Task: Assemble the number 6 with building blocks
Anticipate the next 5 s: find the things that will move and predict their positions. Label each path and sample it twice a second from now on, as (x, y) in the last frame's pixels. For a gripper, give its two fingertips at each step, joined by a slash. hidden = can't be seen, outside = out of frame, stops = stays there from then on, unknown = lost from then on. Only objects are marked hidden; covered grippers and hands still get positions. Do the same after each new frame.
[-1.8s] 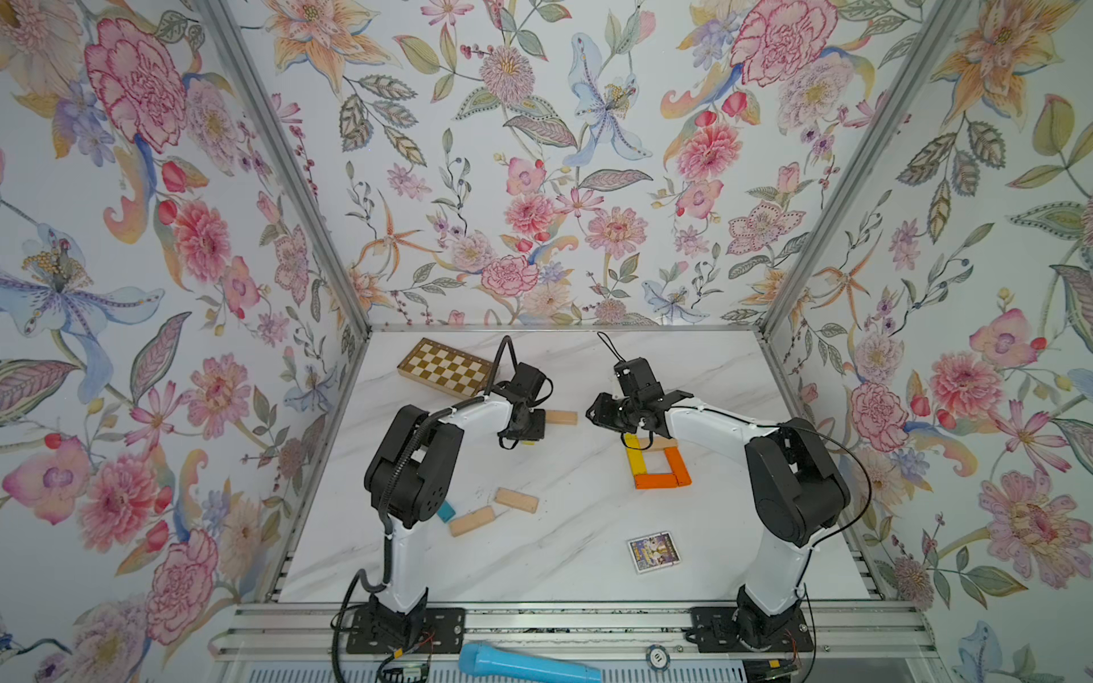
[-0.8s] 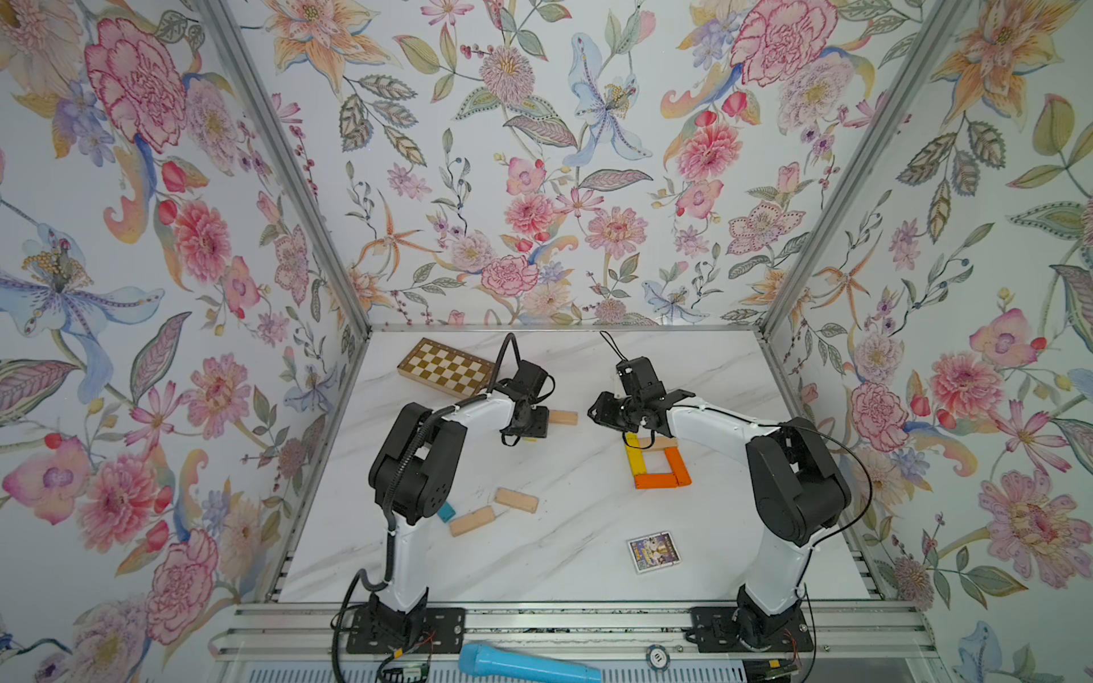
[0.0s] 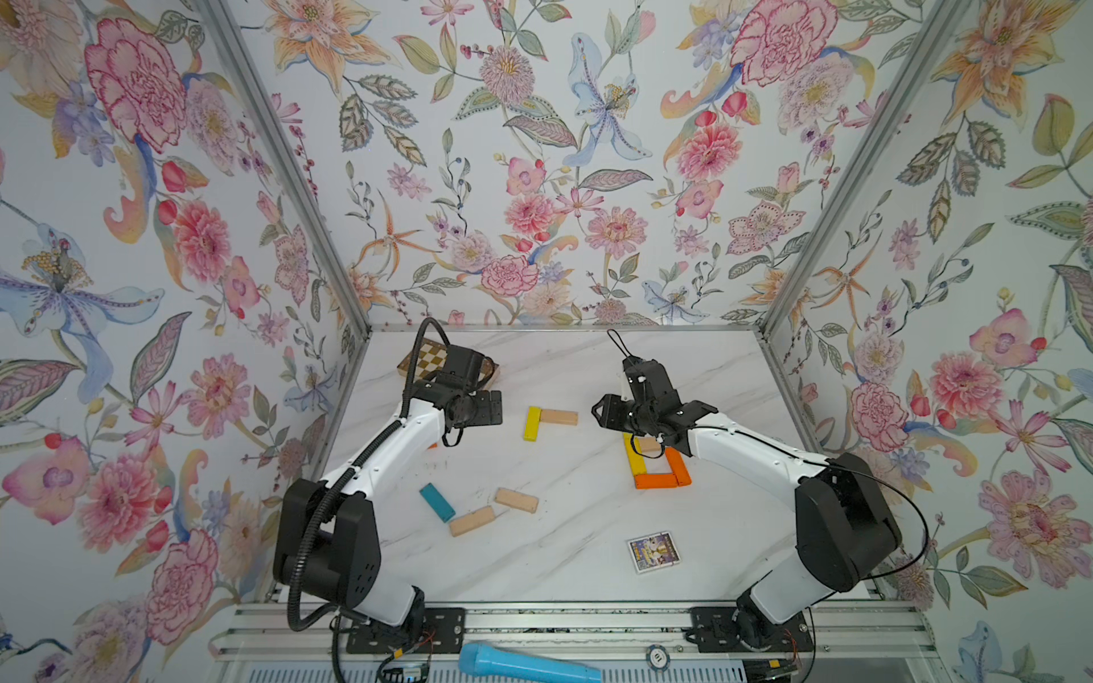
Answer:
orange block: (435, 432) hidden (435, 432) (434, 430) (473, 429) hidden hidden hidden hidden (526, 456) (526, 456)
robot's left gripper: (452, 413)/(495, 410) (423, 450)/(461, 443) (416, 439)/(444, 432) (424, 437)/(436, 435) (465, 438)/(478, 438) (507, 469)/(518, 471) (515, 462)/(527, 465) (519, 464)/(531, 466) (519, 464)/(531, 466) (505, 464)/(536, 467) (501, 434)/(519, 433)
robot's right gripper: (592, 410)/(606, 413) (585, 426)/(599, 428) (589, 424)/(602, 426) (591, 424)/(605, 427) (606, 425)/(619, 428) (608, 431)/(622, 434) (616, 428)/(630, 431) (617, 428)/(630, 431) (618, 428)/(631, 431) (618, 427)/(631, 431) (585, 429)/(592, 431)

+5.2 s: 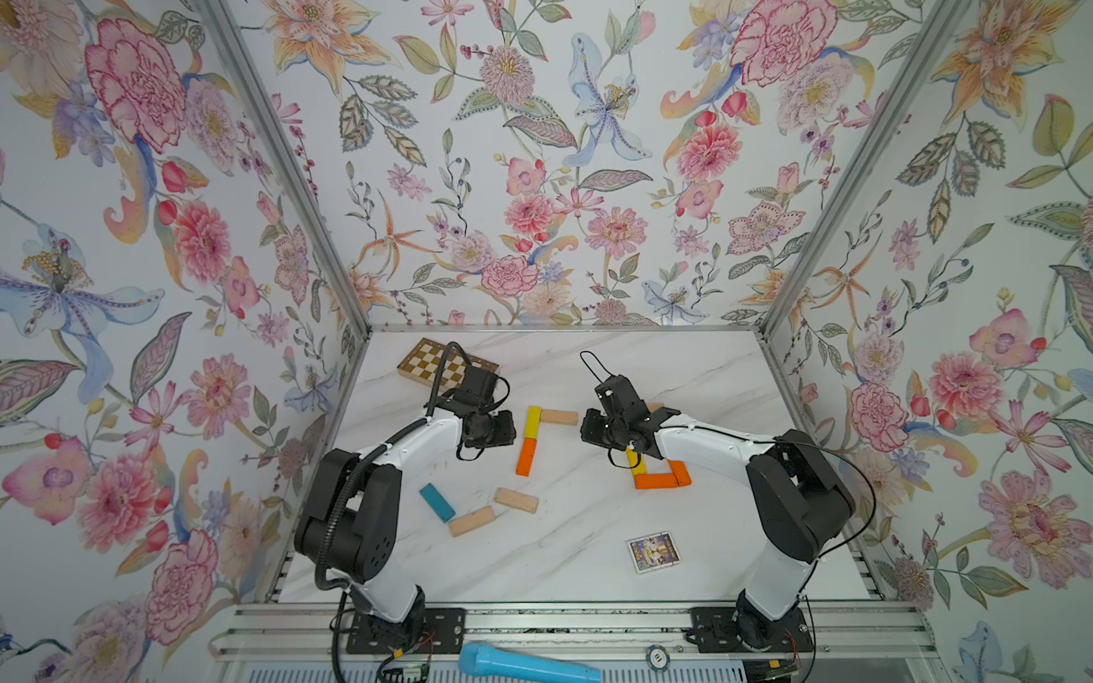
plain wooden block: (516, 500) (516, 500) (516, 500) (516, 500) (516, 500) (516, 500) (516, 500) (516, 500) (514, 502) (517, 502) (565, 464)
robot's left gripper: (499, 436)/(515, 434) (493, 446)/(507, 443) (480, 444)/(503, 439) (478, 444)/(502, 439) (478, 445)/(502, 440) (475, 447)/(505, 439) (448, 424)/(488, 415) (400, 434)/(442, 417) (380, 436)/(422, 416) (381, 436)/(423, 416) (395, 436)/(436, 418)
robot's right gripper: (581, 429)/(586, 431) (556, 437)/(557, 437) (543, 445)/(543, 445) (537, 444)/(538, 444) (537, 443)/(537, 444) (539, 440)/(548, 442) (528, 466)/(545, 449) (524, 515)/(533, 491) (522, 523)/(529, 502) (532, 512)/(536, 502) (580, 477)/(584, 467)

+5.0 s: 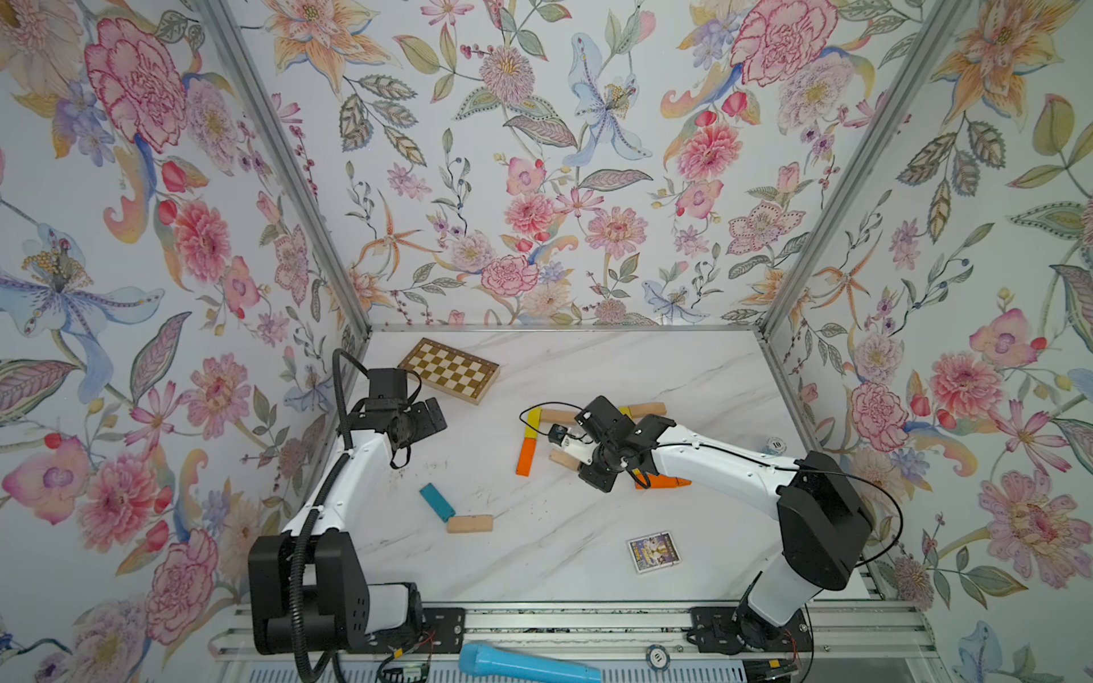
robot's left gripper: (397, 435)/(438, 417) (407, 435)/(447, 419) (408, 435)/(448, 418) (417, 432)/(458, 420) (425, 430)/(467, 421) (420, 429)/(464, 420) (404, 427)/(449, 415) (405, 427)/(449, 415) (405, 427)/(450, 415) (414, 427)/(458, 416) (427, 425)/(469, 418)
robot's right gripper: (583, 475)/(587, 465) (585, 477)/(588, 467) (573, 471)/(578, 457) (568, 424)/(581, 405) (588, 432)/(614, 432) (578, 448)/(600, 457) (574, 458)/(590, 467) (570, 453)/(581, 461) (567, 447)/(577, 456) (564, 439)/(582, 440) (562, 459)/(571, 440)

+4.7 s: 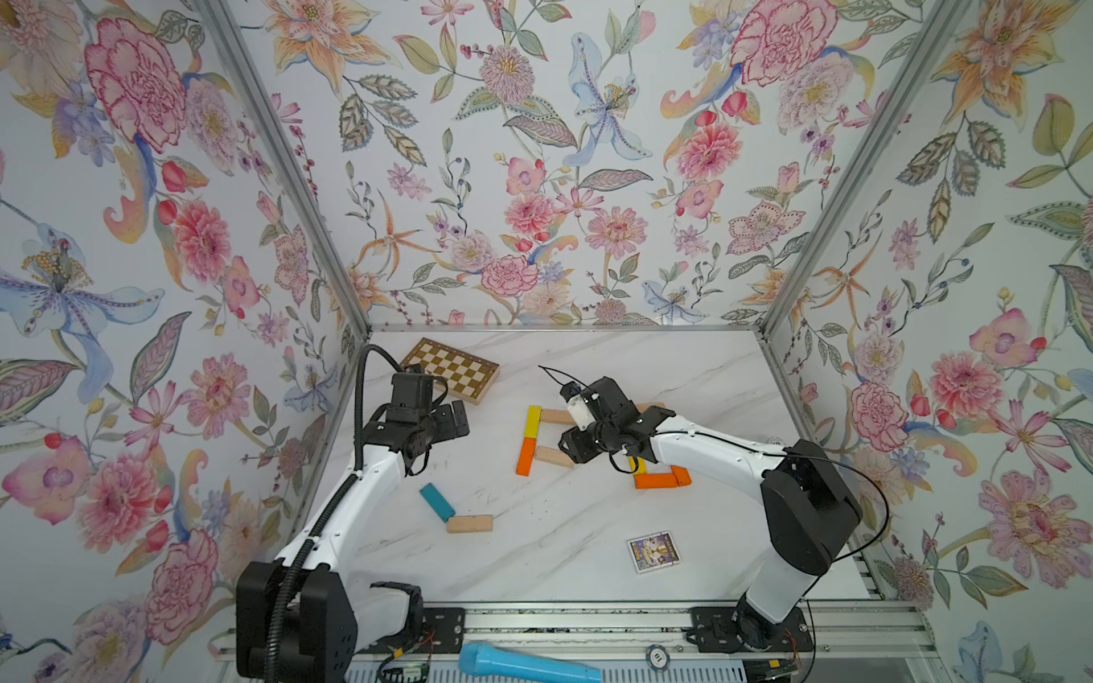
robot's right gripper: (560, 447)/(576, 437) (562, 463)/(568, 443) (560, 469)/(564, 450) (562, 461)/(563, 448) (561, 458)/(563, 448) (561, 457)/(562, 447) (561, 457)/(562, 447) (561, 456)/(562, 447) (561, 456)/(563, 446) (559, 450)/(566, 430) (547, 452)/(562, 429)

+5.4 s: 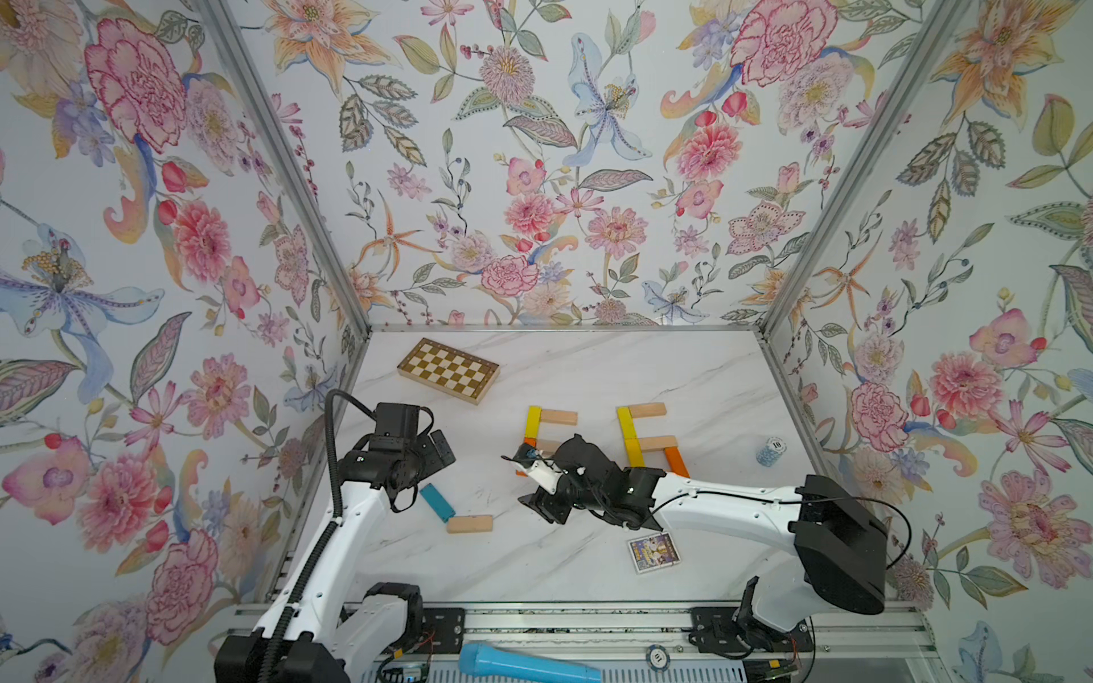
plain wooden block: (470, 524) (470, 524) (470, 524) (470, 523) (490, 522) (538, 494) (568, 475) hidden hidden hidden (564, 499)
robot's left gripper: (402, 474)/(444, 450) (388, 491)/(428, 461) (369, 498)/(407, 464) (368, 499)/(406, 465) (367, 498)/(405, 463) (372, 495)/(409, 461) (385, 488)/(423, 456) (394, 486)/(433, 456) stops
robot's right gripper: (520, 499)/(533, 474) (479, 526)/(483, 499) (475, 535)/(477, 510) (476, 535)/(478, 513) (490, 531)/(492, 520) (543, 503)/(549, 493) (569, 476)/(581, 476) (557, 492)/(568, 494) (554, 498)/(571, 499) (555, 463)/(578, 466) (554, 482)/(573, 484)

